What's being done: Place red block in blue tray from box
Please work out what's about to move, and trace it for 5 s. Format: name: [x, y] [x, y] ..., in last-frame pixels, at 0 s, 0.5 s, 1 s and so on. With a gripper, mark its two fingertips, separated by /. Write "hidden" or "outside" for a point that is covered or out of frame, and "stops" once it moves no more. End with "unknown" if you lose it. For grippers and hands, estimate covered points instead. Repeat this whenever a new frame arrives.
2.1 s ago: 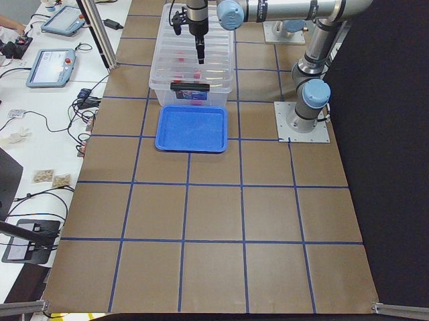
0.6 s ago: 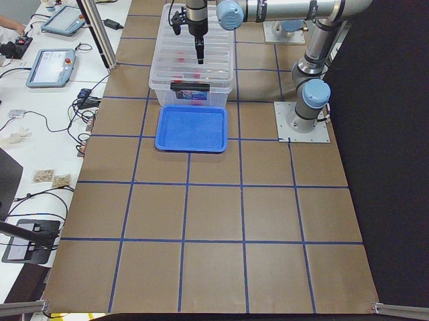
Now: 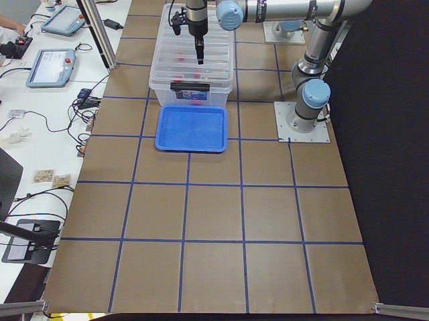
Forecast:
clear plastic box lid: [194, 41] [194, 37] [194, 34] [195, 27] [195, 21] [196, 17] [196, 15] stops
robot's left gripper: [201, 65]/[200, 52] [201, 65]/[200, 52] [200, 66]/[199, 52] [199, 67]/[198, 53] [199, 68]/[198, 55] [198, 68]/[197, 54] [198, 72]/[198, 60] [204, 79]/[203, 70] [203, 85]/[202, 76] [202, 91]/[201, 82] [200, 94]/[199, 85]
robot's right gripper: [198, 11]/[199, 3] [197, 10]/[199, 1] [197, 6]/outside [197, 1]/outside outside outside outside outside outside outside outside

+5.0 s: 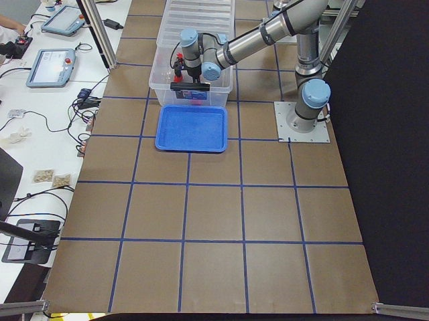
red block: hidden hidden hidden hidden [183, 76] [181, 85] [181, 98] [187, 119] [191, 128] [193, 132] [193, 133]
robot's left gripper: [200, 94]/[199, 85] [199, 97]/[198, 88] [199, 96]/[199, 91] [193, 91]/[193, 88] [188, 74]/[187, 70] [184, 76]/[183, 72] [188, 107]/[188, 102] [194, 124]/[194, 120] [195, 132]/[195, 128] [195, 135]/[195, 131] [196, 137]/[196, 128]

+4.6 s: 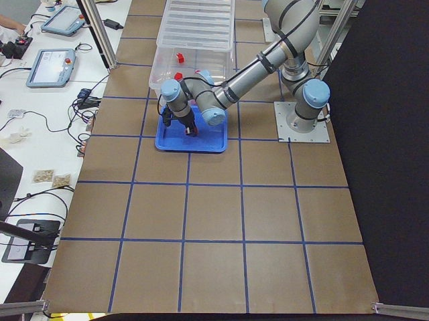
clear plastic box lid: [197, 13] [197, 13] [197, 13] [197, 13] [197, 13] [197, 13] [197, 14] [196, 16] [196, 21] [195, 27] [194, 37]
robot's left gripper: [196, 135]/[196, 131] [195, 137]/[195, 126] [187, 125]/[187, 109] [187, 90]/[189, 74] [198, 67]/[199, 52] [202, 65]/[203, 51] stops
robot's right gripper: outside outside outside outside outside outside outside outside outside outside [201, 2]/outside

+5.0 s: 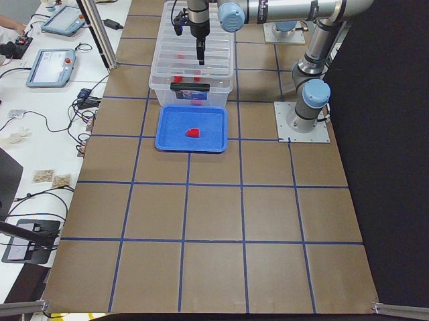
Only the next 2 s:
robot's right gripper: [201, 2]/outside [200, 6]/outside [198, 4]/outside outside outside

